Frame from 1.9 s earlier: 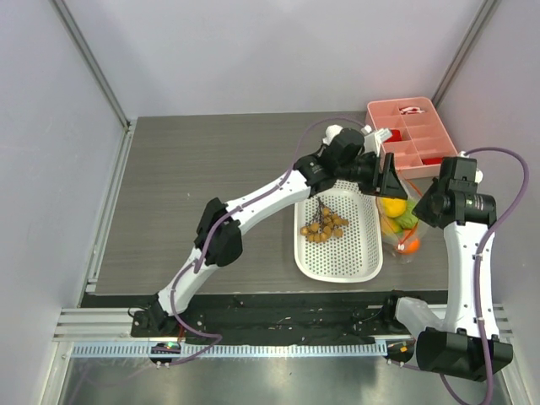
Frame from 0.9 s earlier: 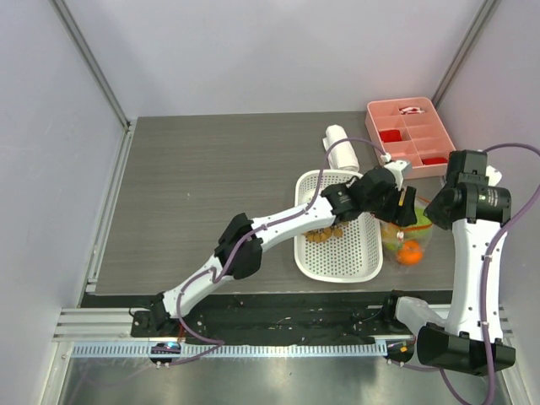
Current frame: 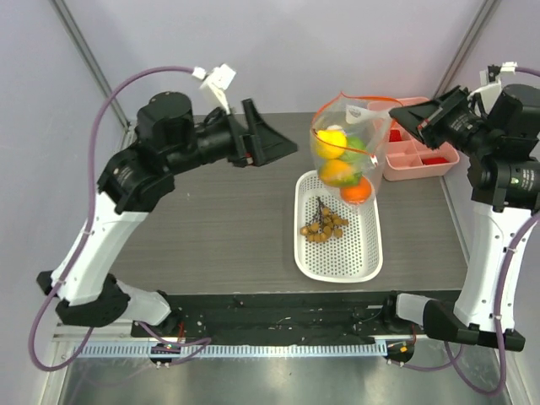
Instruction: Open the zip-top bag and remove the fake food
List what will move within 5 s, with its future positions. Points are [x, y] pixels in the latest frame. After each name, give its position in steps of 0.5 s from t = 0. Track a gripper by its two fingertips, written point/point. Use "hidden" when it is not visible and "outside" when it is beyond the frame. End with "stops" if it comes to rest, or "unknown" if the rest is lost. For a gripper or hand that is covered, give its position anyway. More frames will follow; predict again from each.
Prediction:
clear zip-top bag with orange zipper: [351, 147] [258, 179] [234, 203] [235, 206] [224, 205] [218, 212] [236, 235] [238, 239] [234, 244] [227, 247] [229, 246]
yellow fake pear: [329, 143] [247, 184] [214, 208] [216, 213] [215, 208] [221, 210] [242, 236] [245, 237] [243, 238] [237, 236] [239, 229]
orange-green fake mango: [339, 174] [261, 207] [239, 222] [241, 226] [224, 228] [210, 235] [225, 254] [228, 256] stops
green fake cabbage: [351, 150] [276, 191] [228, 199] [230, 201] [216, 206] [201, 216] [211, 235] [216, 235] [213, 237] [206, 242] [207, 242]
round fake orange: [356, 190] [286, 217] [256, 217] [257, 218] [233, 230] [206, 249] [209, 265] [211, 264] [211, 266] stops
robot's left gripper: [277, 145]/[297, 144] [191, 178]/[216, 167] [189, 209]/[213, 193] [193, 234]/[208, 219] [208, 214]/[208, 214] [213, 181]/[213, 181] [246, 204]/[246, 204] [248, 207]/[248, 207] [249, 214]/[249, 214] [238, 229]/[238, 229] [235, 234]/[235, 234]
robot's right gripper: [392, 112]/[392, 112] [273, 130]/[273, 130] [241, 177]/[241, 177] [240, 180]/[240, 180] [241, 186]/[241, 186] [246, 198]/[246, 198] [283, 226]/[297, 225] [253, 220]/[261, 219] [243, 244]/[258, 238] [235, 248]/[256, 237] [229, 247]/[230, 247]

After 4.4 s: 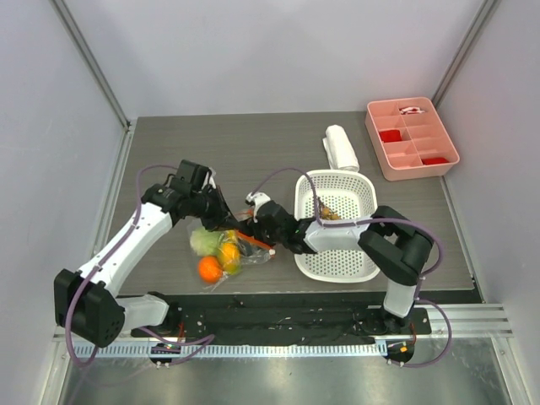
yellow fake pear: [236, 237] [238, 231] [240, 224] [242, 218] [279, 232] [344, 240] [343, 248] [341, 253] [339, 262] stops
green fake cabbage: [206, 241] [207, 242] [208, 243] [209, 244] [207, 244] [205, 243] [205, 243] [205, 243] [203, 244] [199, 247] [198, 251]
robot's left gripper: [241, 226]/[241, 226] [235, 234]/[235, 234] [242, 230]/[242, 230] [235, 234]/[235, 234] [229, 225]/[229, 225] [229, 226]/[229, 226] [232, 223]/[232, 223] [231, 222]/[231, 222] [229, 224]/[229, 224] [221, 236]/[221, 236] [218, 239]/[218, 239]
robot's right gripper: [237, 250]/[257, 239] [228, 248]/[230, 246] [246, 247]/[246, 247] [256, 227]/[256, 227] [285, 238]/[285, 238] [348, 249]/[349, 249] [302, 206]/[324, 204] [232, 229]/[238, 228] [226, 252]/[245, 250] [210, 257]/[232, 258] [226, 251]/[244, 247]

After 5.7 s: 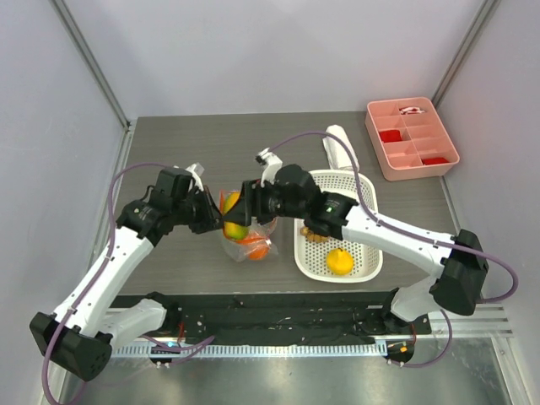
clear zip-top bag with orange zipper: [249, 229] [246, 232] [255, 233] [270, 239] [272, 240] [258, 233] [239, 227] [238, 229] [240, 232] [236, 233] [222, 235]
orange-green fake mango: [235, 216] [234, 216] [264, 221] [289, 232] [309, 248] [315, 259] stops
green fake cabbage: hidden hidden [256, 230] [268, 234] [269, 236] [260, 230] [225, 229] [225, 230] [230, 232] [226, 235] [211, 237]
round fake orange: [256, 247] [251, 255] [265, 256] [273, 262] [272, 265] [256, 260] [228, 258] [224, 260] [233, 261] [233, 263] [223, 260]
robot's left gripper: [229, 224]/[229, 224] [225, 219]/[225, 219] [225, 214]/[225, 214] [251, 219]/[251, 219] [258, 219]/[258, 219] [242, 205]/[242, 205] [229, 203]/[229, 203] [238, 206]/[238, 206] [242, 201]/[242, 201] [240, 205]/[240, 205] [222, 220]/[222, 220]
robot's right gripper: [227, 216]/[242, 211] [228, 212]/[236, 218] [256, 216]/[269, 223] [283, 225]/[295, 233] [313, 223]/[327, 241] [318, 202]/[343, 209] [246, 210]/[257, 211] [238, 233]/[240, 233] [230, 229]/[236, 230] [225, 235]/[249, 232] [204, 234]/[227, 229]

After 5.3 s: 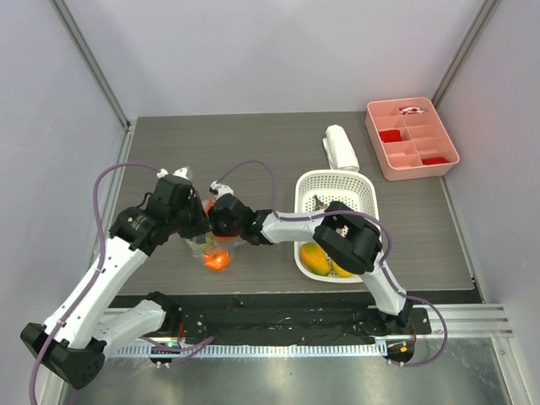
clear zip-top bag with orange zipper: [213, 236] [223, 234] [239, 229] [242, 227] [239, 220] [238, 218] [236, 214] [237, 215] [238, 215] [234, 216] [226, 219]
green fake cabbage: [202, 237] [214, 230] [233, 216] [274, 204] [350, 198] [352, 201] [346, 198] [340, 194] hidden [333, 192] [333, 192]
round fake orange: [217, 258] [224, 258] [236, 254] [237, 252] [235, 248] [233, 245] [229, 239] [230, 240] [231, 239] [229, 239] [225, 245]
robot's left gripper: [213, 226]/[213, 226] [208, 228]/[208, 228] [218, 221]/[218, 221] [220, 212]/[220, 212] [217, 208]/[217, 208] [219, 207]/[219, 207] [221, 201]/[221, 201] [224, 200]/[224, 200] [226, 199]/[226, 199] [226, 198]/[226, 198] [228, 202]/[228, 202]
robot's right gripper: [194, 237]/[215, 233] [213, 232]/[220, 230] [230, 223]/[244, 219] [251, 201]/[264, 200] [352, 205]/[370, 209] [341, 199]/[368, 200] [344, 186]/[376, 187] [252, 170]/[256, 170] [233, 214]/[233, 214] [233, 213]/[233, 213] [228, 209]/[232, 210]

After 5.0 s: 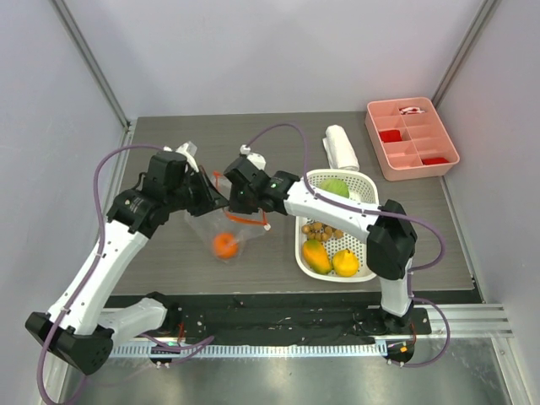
clear zip-top bag with orange zipper: [226, 219] [223, 231] [232, 231] [250, 216] [252, 218] [251, 221] [252, 219] [252, 216] [249, 209] [250, 204] [251, 199]
round fake orange: [225, 245] [219, 256] [231, 257] [251, 238] [250, 231] [247, 229] [248, 226] [250, 222] stops
robot's left gripper: [228, 202]/[228, 202] [228, 208]/[228, 208] [222, 216]/[222, 216] [245, 184]/[245, 184] [230, 216]/[230, 216] [226, 220]/[226, 220] [227, 221]/[227, 221] [228, 223]/[228, 223] [227, 223]/[227, 223] [231, 210]/[231, 210] [230, 194]/[230, 194]
robot's right gripper: [228, 209]/[232, 210] [212, 244]/[232, 241] [222, 242]/[243, 237] [243, 215]/[266, 209] [242, 240]/[265, 232] [242, 236]/[267, 228] [243, 226]/[269, 221] [246, 222]/[263, 219] [246, 219]/[263, 215] [246, 209]/[264, 209] [243, 217]/[260, 215]

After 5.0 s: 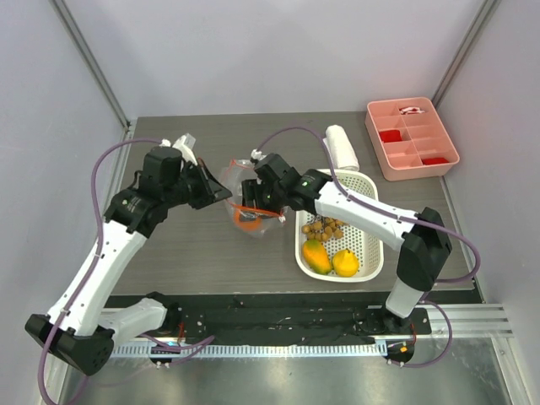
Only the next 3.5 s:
clear zip-top bag with orange zipper: [251, 199] [257, 207] [256, 207] [247, 204] [235, 192] [227, 180] [232, 176] [249, 183]
round fake orange: [248, 219] [246, 208] [243, 202] [269, 204] [310, 202] [345, 204] [358, 221] [359, 246]
robot's left gripper: [230, 192]/[230, 192] [231, 206]/[231, 206] [230, 213]/[230, 213] [234, 218]/[234, 218] [222, 213]/[222, 213] [203, 183]/[203, 183] [192, 168]/[223, 161] [226, 211]/[253, 216]
robot's right gripper: [243, 220]/[260, 217] [243, 211]/[260, 203] [237, 200]/[254, 202] [233, 197]/[249, 208] [248, 195]/[266, 200] [345, 213]/[365, 218] [342, 212]/[373, 212] [345, 204]/[378, 208]

